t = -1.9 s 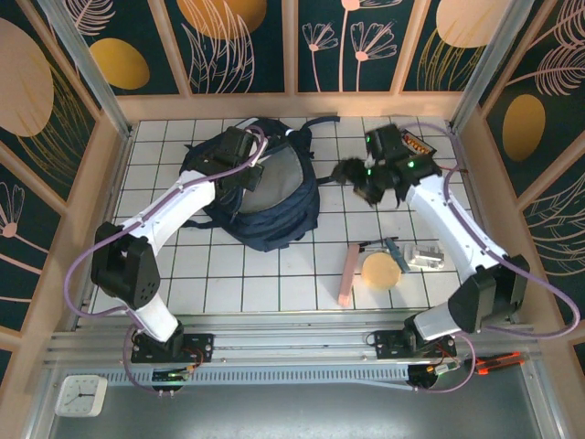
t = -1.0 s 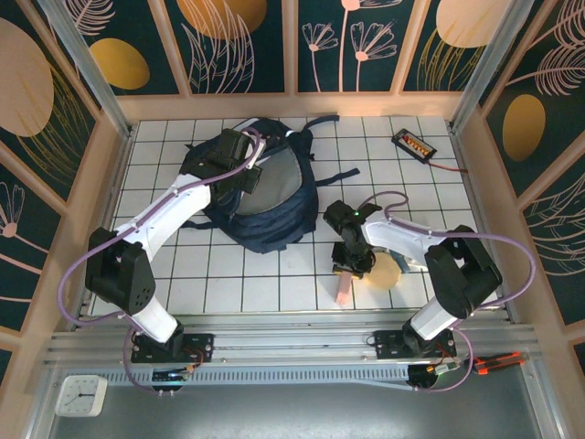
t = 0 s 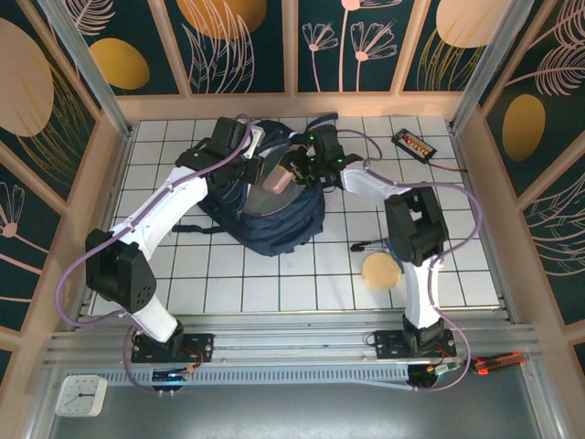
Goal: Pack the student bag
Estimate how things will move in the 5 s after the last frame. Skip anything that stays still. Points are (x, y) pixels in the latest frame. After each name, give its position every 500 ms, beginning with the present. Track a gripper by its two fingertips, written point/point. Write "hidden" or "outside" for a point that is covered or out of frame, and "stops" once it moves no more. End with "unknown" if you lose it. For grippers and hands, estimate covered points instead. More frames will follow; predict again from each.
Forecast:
pink pencil case: (283, 174) (276, 173) (269, 173) stops
small blue wallet: (397, 255) (397, 255) (397, 255) (397, 255) (397, 255) (397, 255) (397, 255) (398, 256) (397, 250) (399, 201) (378, 163)
robot's right gripper: (280, 166)/(285, 172) (258, 157)/(270, 168) (265, 159)/(280, 169) (288, 159)/(305, 170) (364, 200)/(392, 209) (382, 246)/(413, 251) (379, 248)/(403, 250) (386, 246)/(399, 247) (393, 242)/(397, 242) (401, 185)/(404, 186) (389, 147)/(391, 150)

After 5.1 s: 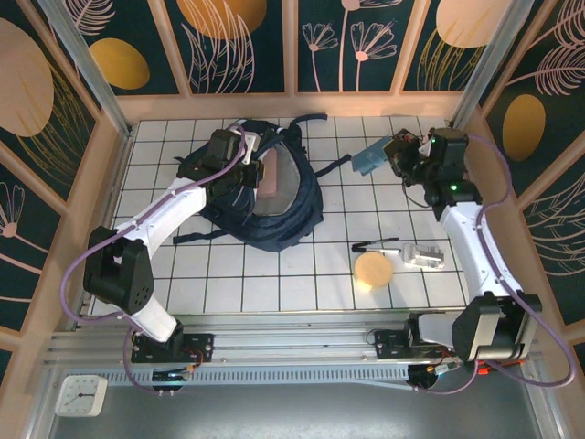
small blue wallet: (373, 155) (331, 162) (288, 168) (278, 170) (276, 172) hidden hidden hidden hidden hidden hidden
robot's left gripper: (258, 169)/(260, 169) (259, 169)/(261, 169) (261, 168)/(263, 168) (262, 166)/(263, 166) (263, 167)/(265, 167) (263, 167)/(265, 167) (239, 158)/(269, 157) (197, 213)/(219, 195) (208, 205)/(221, 190) (219, 202)/(224, 193) (224, 198)/(224, 197)
robot's right gripper: (385, 148)/(386, 151) (326, 161)/(328, 163) (292, 162)/(294, 165) (272, 162)/(274, 164) (272, 160)/(284, 171) (313, 147)/(334, 163) (307, 188)/(332, 201) (285, 203)/(308, 212) (306, 191)/(320, 199) (311, 187)/(322, 194) (306, 206)/(322, 216)

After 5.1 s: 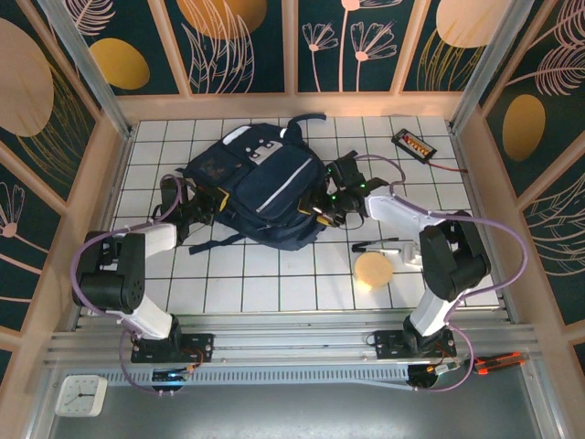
robot's left gripper: (226, 196)/(226, 196) (225, 184)/(225, 183) (226, 187)/(226, 186) (231, 186)/(231, 185) (240, 186)/(240, 185) (241, 186)/(241, 186) (242, 186)/(242, 186) (234, 191)/(234, 190) (224, 187)/(224, 187) (220, 175)/(221, 172) (201, 181)/(213, 157)
robot's right gripper: (302, 210)/(318, 218) (291, 197)/(306, 205) (287, 175)/(298, 183) (277, 186)/(296, 191) (284, 223)/(302, 225) (285, 223)/(295, 224) (290, 221)/(291, 221) (294, 226)/(294, 226) (286, 227)/(286, 227) (270, 222)/(270, 222) (268, 200)/(268, 200)

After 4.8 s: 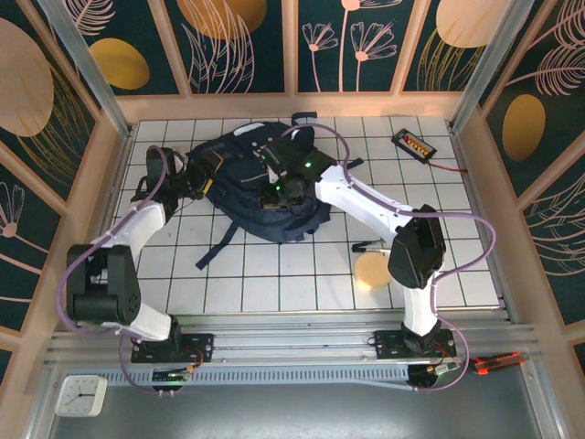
robot's left gripper: (210, 179)/(219, 161) (226, 206)/(234, 180) (246, 205)/(246, 188) (244, 207)/(244, 192) (238, 210)/(238, 193) (241, 208)/(242, 191) (239, 204)/(240, 186) (241, 204)/(242, 186) (243, 206)/(245, 188) (241, 214)/(243, 196) (249, 207)/(252, 192)
robot's right gripper: (265, 205)/(266, 205) (266, 201)/(266, 201) (265, 216)/(265, 216) (261, 224)/(262, 224) (267, 231)/(267, 230) (269, 233)/(269, 233) stops

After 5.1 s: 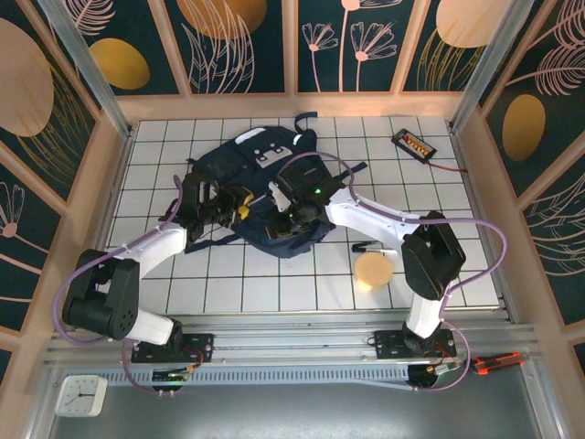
navy blue backpack: (263, 189) (270, 188) (272, 187) (271, 187) (271, 189) (273, 191) stops
robot's left gripper: (250, 205)/(252, 196) (246, 193)/(246, 192) (246, 186)/(246, 185) (234, 178)/(235, 178) (223, 162)/(228, 159) (205, 162)/(227, 144) (230, 188)/(244, 166) (234, 193)/(246, 172) (234, 203)/(248, 183) (236, 212)/(247, 193) (242, 206)/(243, 205)
robot's right gripper: (271, 236)/(271, 236) (285, 229)/(285, 229) (310, 215)/(310, 215) (317, 205)/(317, 205) (268, 230)/(268, 230) (265, 236)/(265, 236) (265, 236)/(265, 236) (265, 236)/(265, 236) (264, 237)/(264, 237) (261, 239)/(261, 238) (259, 243)/(259, 242)

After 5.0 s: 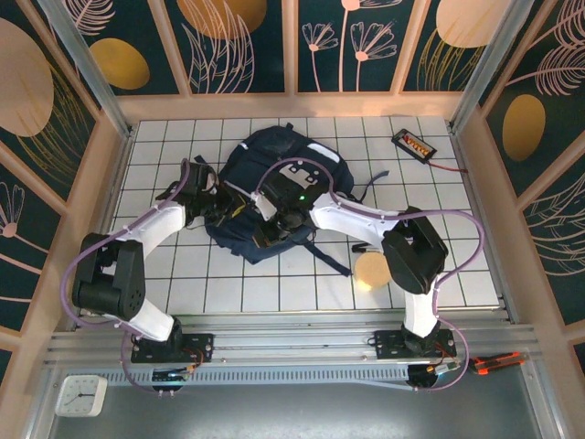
robot's left gripper: (242, 206)/(243, 205) (239, 197)/(240, 197) (244, 191)/(244, 191) (244, 187)/(244, 187) (242, 183)/(242, 183) (245, 182)/(245, 181) (245, 180)/(245, 179) (245, 180)/(245, 180) (244, 182)/(244, 181) stops
robot's right gripper: (259, 243)/(259, 243) (303, 223)/(303, 223) (323, 195)/(324, 195) (326, 190)/(335, 191) (337, 159)/(362, 156) (308, 211)/(320, 191) (302, 209)/(313, 190) (301, 211)/(309, 196) (297, 204)/(305, 189) (294, 207)/(300, 195) (294, 205)/(296, 201)

